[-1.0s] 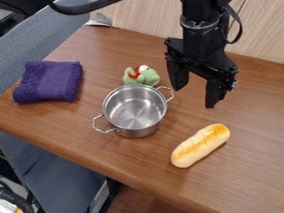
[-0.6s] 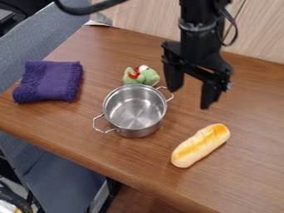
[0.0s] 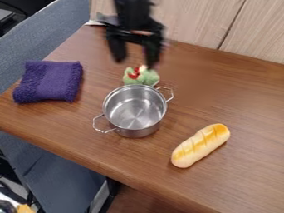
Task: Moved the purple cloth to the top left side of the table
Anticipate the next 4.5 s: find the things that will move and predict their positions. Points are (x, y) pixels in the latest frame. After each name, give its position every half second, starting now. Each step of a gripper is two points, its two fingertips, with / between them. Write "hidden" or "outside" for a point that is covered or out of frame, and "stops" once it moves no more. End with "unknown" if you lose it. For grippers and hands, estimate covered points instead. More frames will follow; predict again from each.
purple cloth: (49, 81) (51, 81) (57, 77) (63, 74) (70, 71) (96, 59) (118, 51) (133, 48) (140, 50) (140, 50)
black robot gripper: (120, 61)/(151, 68) (59, 57)/(88, 62) (56, 62)/(83, 67) (52, 66)/(79, 72) (49, 71)/(74, 76) (76, 58)/(100, 64) (100, 49)/(123, 55) (116, 44)/(139, 50) (126, 39)/(151, 40) (118, 26)/(144, 30)

